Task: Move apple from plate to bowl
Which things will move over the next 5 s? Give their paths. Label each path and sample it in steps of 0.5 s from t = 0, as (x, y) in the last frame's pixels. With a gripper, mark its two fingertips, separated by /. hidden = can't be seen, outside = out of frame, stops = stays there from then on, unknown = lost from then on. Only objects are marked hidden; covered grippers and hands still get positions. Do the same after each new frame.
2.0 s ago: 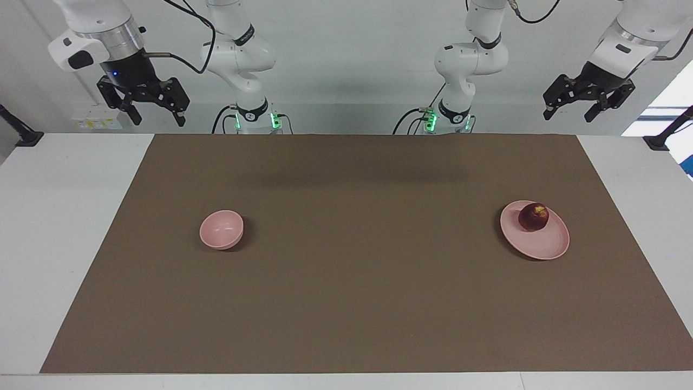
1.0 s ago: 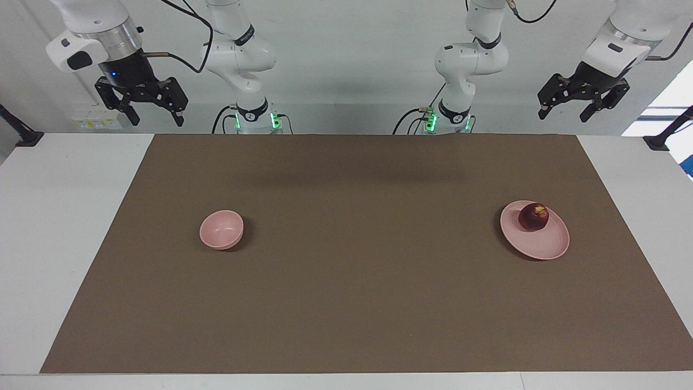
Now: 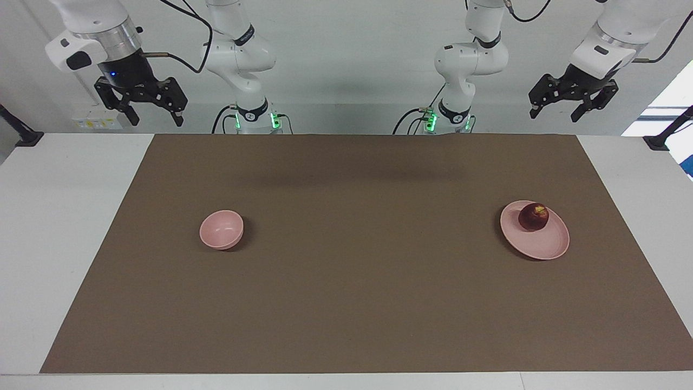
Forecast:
dark red apple: (534, 217) (534, 217) (534, 217) (534, 217) (534, 217) (534, 217) (535, 219) (494, 195) (447, 181) (413, 173) (388, 170)
robot's left gripper: (535, 116)/(573, 118) (527, 127)/(564, 129) (518, 167)/(551, 168) (521, 196)/(552, 196) (520, 213)/(548, 212) (526, 214)/(545, 214) (528, 215)/(548, 215) (488, 188)/(507, 191) (443, 174)/(458, 179) (408, 160)/(420, 167) (383, 161)/(395, 169)
robot's right gripper: (137, 122)/(179, 123) (137, 122)/(179, 123) (137, 122)/(179, 123) (137, 122)/(179, 123) (137, 122)/(179, 123) (137, 122)/(179, 123) (138, 122)/(179, 123) (198, 136)/(234, 138) (244, 140)/(271, 145) (295, 151)/(314, 164) (337, 154)/(351, 173)

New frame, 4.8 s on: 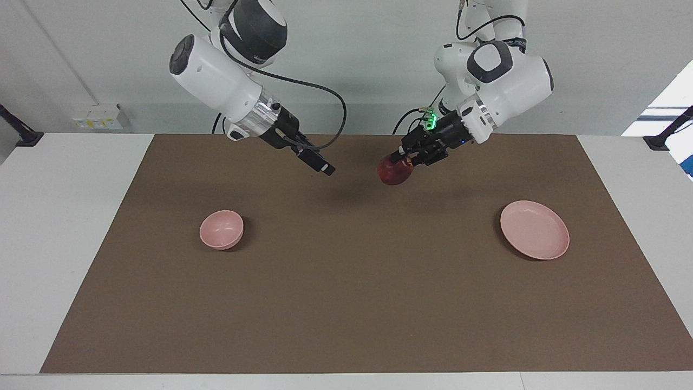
dark red apple: (394, 169) (379, 171) (370, 168) (368, 166) (369, 166) (364, 167) (317, 176) (261, 209) (231, 223) (221, 228) (221, 229)
robot's left gripper: (393, 160)/(405, 168) (374, 160)/(385, 169) (366, 157)/(378, 166) (364, 154)/(375, 163) (364, 153)/(376, 163) (367, 150)/(383, 163) (386, 160)/(409, 171) (427, 172)/(457, 177) (461, 179)/(494, 180) (503, 177)/(541, 177) (540, 144)/(580, 144)
robot's right gripper: (317, 154)/(332, 171) (349, 152)/(363, 172) (351, 156)/(363, 176) (356, 156)/(369, 176) (358, 159)/(369, 176) (355, 161)/(367, 176) (304, 174)/(323, 183) (246, 212)/(272, 213) (218, 225)/(244, 224) (207, 229)/(233, 227) (209, 231)/(234, 228)

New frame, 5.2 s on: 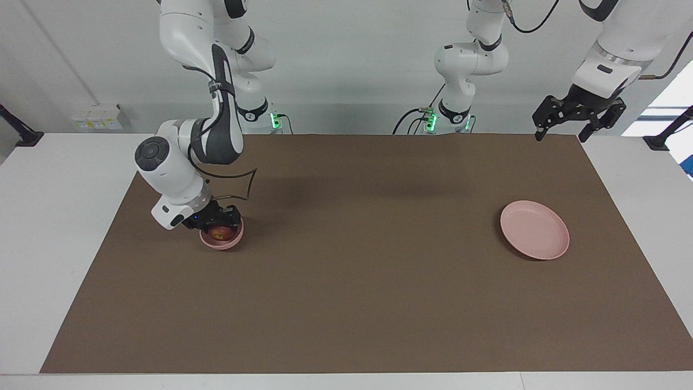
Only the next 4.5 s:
robot's right gripper: (209, 232)/(234, 229) (210, 233)/(235, 231) (212, 232)/(236, 230) (211, 232)/(237, 230) (208, 232)/(238, 229) (194, 228)/(227, 224) (163, 191)/(202, 189) (142, 143)/(183, 141) (134, 116)/(177, 115) (137, 115)/(180, 115)

